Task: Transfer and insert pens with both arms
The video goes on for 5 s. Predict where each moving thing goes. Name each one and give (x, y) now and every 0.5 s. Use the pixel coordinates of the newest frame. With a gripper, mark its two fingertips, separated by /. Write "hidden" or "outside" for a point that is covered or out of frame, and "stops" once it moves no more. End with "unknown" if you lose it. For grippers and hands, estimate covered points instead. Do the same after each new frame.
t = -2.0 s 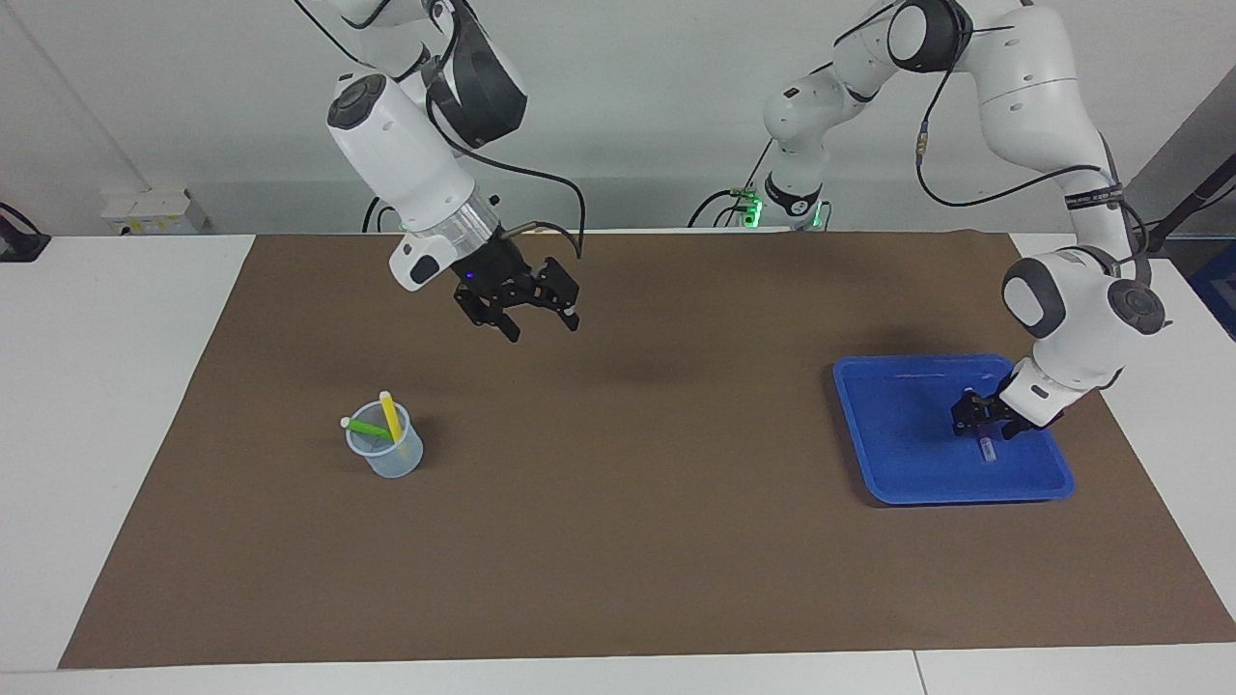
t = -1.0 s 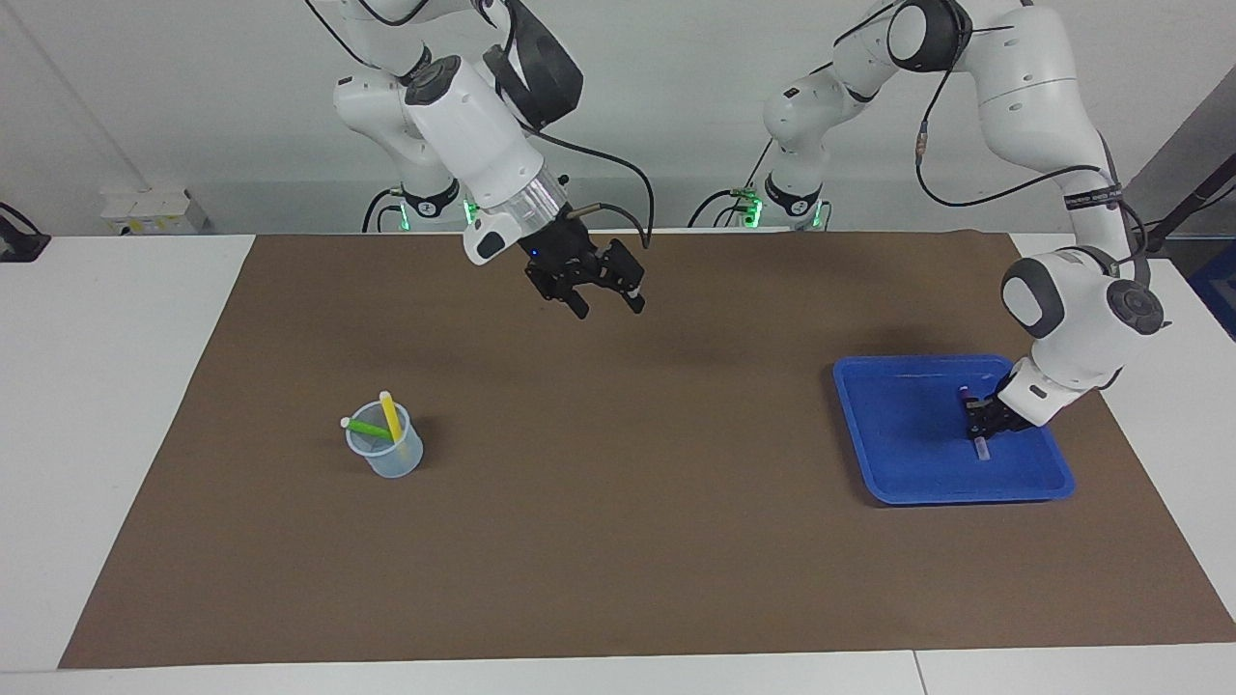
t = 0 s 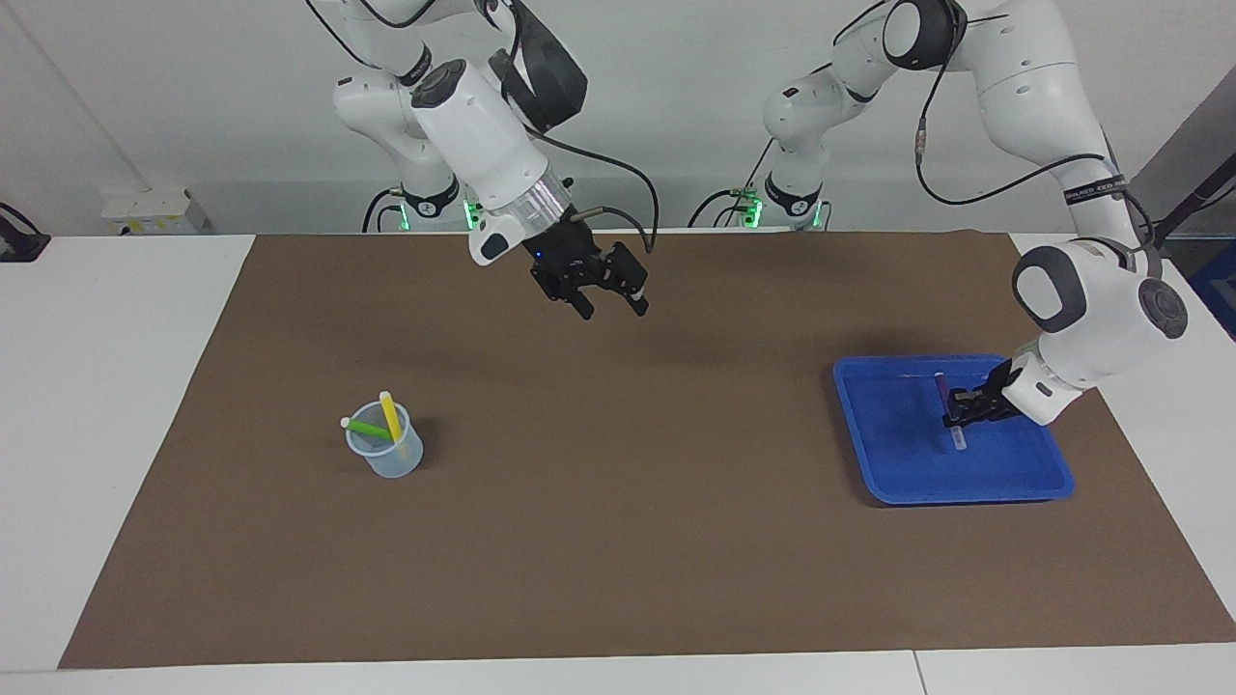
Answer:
purple pen: (950, 411) (925, 392) (893, 376) (836, 368) (770, 360) (733, 353) (696, 346) (682, 340) stops
robot's left gripper: (949, 425)/(957, 425) (925, 404)/(932, 402) (888, 386)/(893, 382) (835, 384)/(838, 378) (776, 375)/(778, 367) (735, 360)/(737, 352) (695, 362)/(696, 353) (690, 356)/(691, 347) stops
robot's right gripper: (592, 315)/(642, 311) (593, 315)/(642, 311) (594, 314)/(643, 311) (601, 310)/(650, 307) (601, 311)/(650, 307) (621, 314)/(669, 308) (643, 315)/(688, 310) (642, 320)/(683, 315) (651, 320)/(685, 316) (657, 323)/(678, 321) (661, 326)/(670, 325)

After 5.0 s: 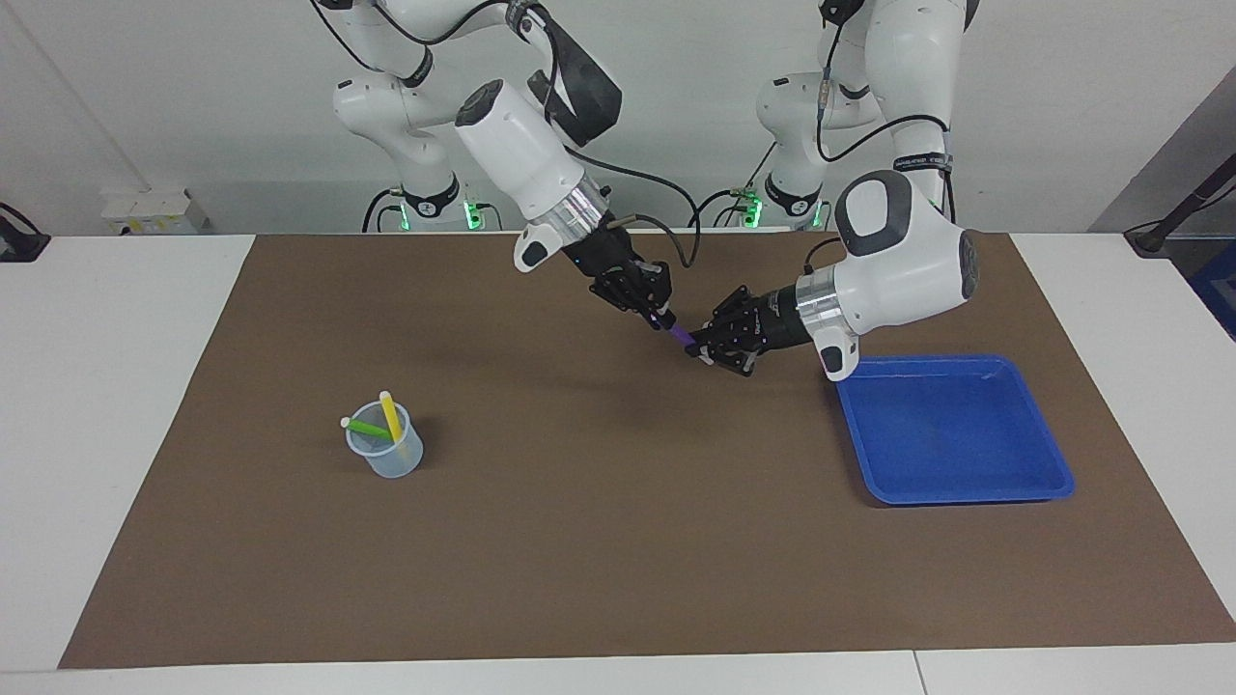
purple pen: (682, 338) (682, 338) (675, 344) (580, 367) (468, 391) (416, 404) (375, 423) (367, 433) (381, 436) (392, 438) (392, 438)
robot's left gripper: (689, 354)/(690, 344) (689, 354)/(690, 344) (708, 375)/(716, 328) (733, 371)/(755, 332) (772, 361)/(816, 337) (831, 327)/(894, 321) (860, 276)/(930, 275) (859, 271)/(930, 269) (875, 270)/(943, 269) (884, 262)/(952, 260) (883, 262)/(951, 260)
robot's right gripper: (661, 326)/(670, 325) (661, 326)/(670, 325) (647, 332)/(656, 331) (560, 357)/(570, 353) (444, 380)/(456, 375) (371, 406)/(383, 400) (351, 414)/(363, 408) (348, 419)/(360, 414) (333, 426)/(370, 409) (321, 425)/(379, 399) (337, 399)/(401, 369)

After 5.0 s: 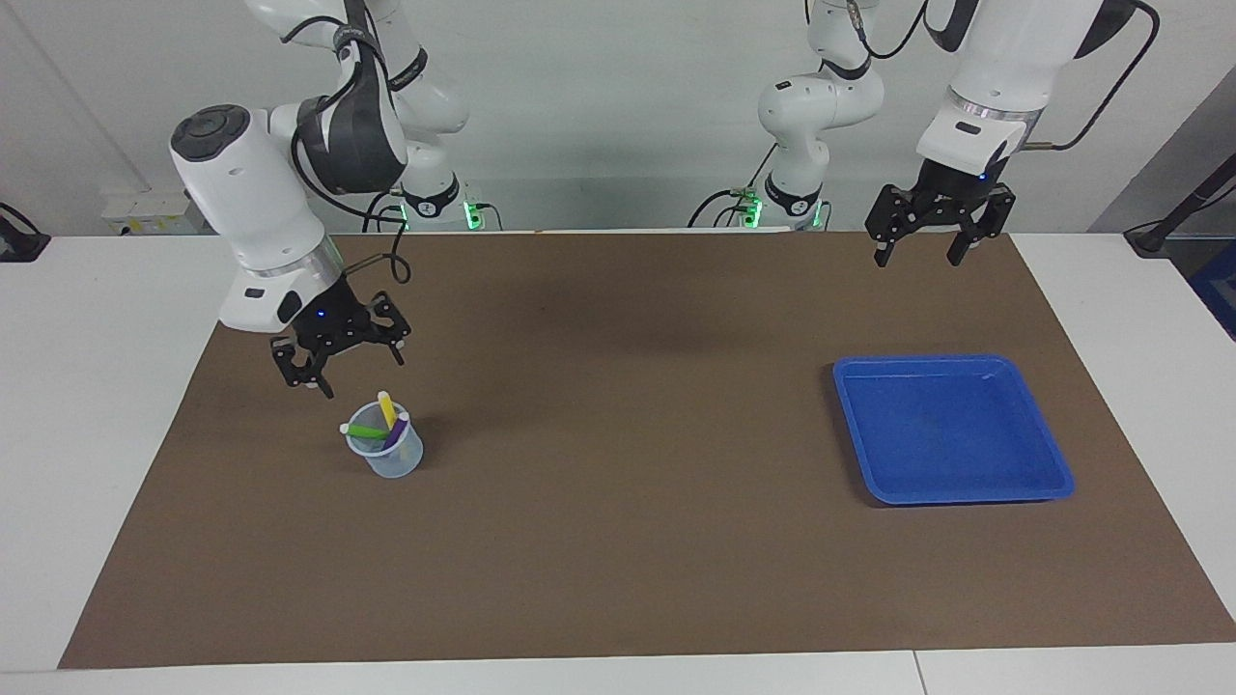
robot's right gripper: (335, 395)/(399, 365) (305, 343)/(371, 316) (311, 294)/(380, 273) (306, 294)/(376, 275) (308, 295)/(377, 275) (286, 301)/(357, 284) (284, 301)/(356, 284) (265, 295)/(337, 280) (252, 280)/(326, 266) (263, 268)/(336, 253) (265, 275)/(339, 259)

